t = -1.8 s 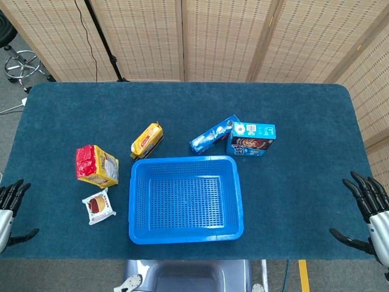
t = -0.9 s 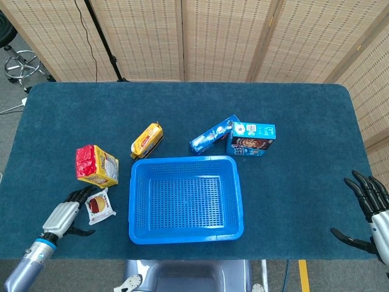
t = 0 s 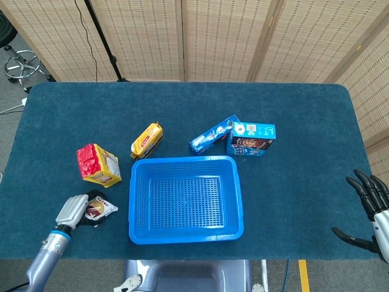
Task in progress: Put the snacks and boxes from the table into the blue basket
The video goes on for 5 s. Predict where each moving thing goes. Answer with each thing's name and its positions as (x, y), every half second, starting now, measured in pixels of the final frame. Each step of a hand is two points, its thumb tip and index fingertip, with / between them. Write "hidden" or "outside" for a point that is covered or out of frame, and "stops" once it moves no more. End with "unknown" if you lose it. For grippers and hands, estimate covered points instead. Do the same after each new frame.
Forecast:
small white cake packet: (98, 209) (86, 209) (112, 195) (167, 189) stops
light blue cookie box: (250, 139) (250, 139) (250, 139) (250, 139) (250, 139) (250, 139) (250, 139) (250, 139) (237, 153) (217, 172) (194, 200)
left robot hand: (104, 218)/(106, 198) (94, 218)/(96, 197) (119, 206)/(122, 182) (153, 203)/(163, 158) (107, 195)/(110, 150) (66, 189)/(61, 144) (58, 190)/(48, 144) (58, 189)/(47, 142) (60, 190)/(50, 144) stops
right robot hand: (332, 228)/(346, 178) (330, 229)/(343, 178) (329, 228)/(342, 178) (328, 226)/(339, 176) (309, 194)/(314, 144) (281, 165)/(278, 116) (251, 148)/(246, 106) (253, 147)/(245, 120) (241, 163)/(235, 134) (223, 183)/(217, 154) (203, 209)/(189, 183)

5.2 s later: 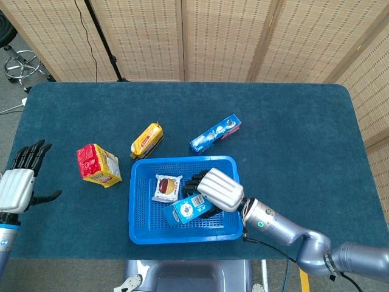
light blue cookie box: (190, 207) (198, 198) (198, 198) (198, 198) (198, 198) (198, 198) (198, 198) (202, 201) stops
red and yellow snack bag: (98, 165) (98, 165) (98, 165) (99, 165) (99, 165) (98, 158) (136, 182) (159, 210) stops
left robot hand: (61, 191)/(51, 145) (65, 191)/(58, 144) (82, 187)/(80, 142) (90, 183)/(86, 141) (98, 177)/(94, 142) (99, 171)/(96, 135) (127, 204)/(139, 159) (155, 226)/(170, 190) (143, 224)/(159, 179) (81, 203)/(78, 157) (55, 195)/(41, 150)
right robot hand: (201, 217)/(184, 192) (211, 213)/(182, 175) (270, 202)/(255, 158) (315, 209)/(312, 163) (320, 213)/(324, 166) (321, 214)/(326, 167) (321, 213)/(328, 165) (325, 212)/(334, 164) (323, 209)/(328, 163) (293, 176)/(284, 134) (261, 155)/(244, 118)

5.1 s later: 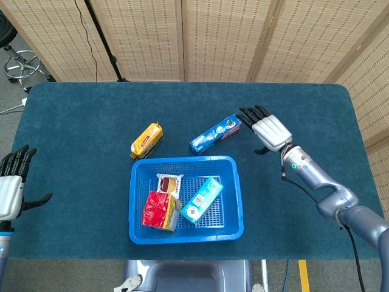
light blue cookie box: (202, 201) (202, 201) (202, 201) (202, 201) (202, 201) (202, 201) (202, 201) (202, 201) (203, 202) (207, 207) (213, 210)
red and yellow snack bag: (162, 211) (162, 211) (162, 211) (162, 211) (162, 211) (162, 211) (162, 211) (162, 211) (160, 211) (151, 212) (152, 211)
long dark blue Oreo box: (215, 134) (215, 134) (215, 137) (214, 138) (211, 127) (196, 157) (189, 172) (189, 158) (189, 169) (187, 193) (191, 200)
left robot hand: (52, 195)/(36, 150) (49, 191)/(32, 147) (47, 188)/(29, 144) (48, 187)/(29, 143) (50, 189)/(33, 145) (52, 190)/(35, 146) (52, 191)/(35, 146) (52, 191)/(35, 146) (53, 191)/(36, 146) (53, 191)/(36, 146) (57, 190)/(42, 145)
right robot hand: (255, 151)/(236, 116) (240, 148)/(223, 115) (233, 148)/(218, 122) (226, 140)/(215, 121) (225, 127)/(215, 108) (211, 152)/(196, 135) (202, 168)/(184, 150) (203, 156)/(188, 135) (201, 168)/(186, 148) (195, 190)/(176, 171) (208, 188)/(182, 156)

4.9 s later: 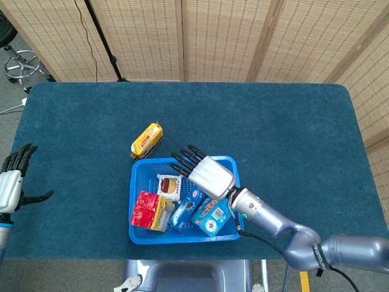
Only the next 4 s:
light blue cookie box: (214, 212) (208, 202) stops
yellow biscuit pack: (147, 141) (147, 141) (147, 141) (147, 141) (147, 141) (147, 141) (145, 141) (144, 130) (157, 161)
left robot hand: (53, 192)/(37, 147) (72, 183)/(62, 138) (105, 166)/(100, 120) (133, 160)/(129, 117) (152, 156)/(145, 117) (155, 154)/(147, 121) (149, 147)/(145, 127) (148, 136)/(143, 113) (159, 171)/(165, 144)
right robot hand: (197, 193)/(170, 164) (254, 171)/(234, 130) (311, 202)/(304, 158) (319, 203)/(320, 157) (320, 202)/(325, 156) (320, 201)/(325, 155) stops

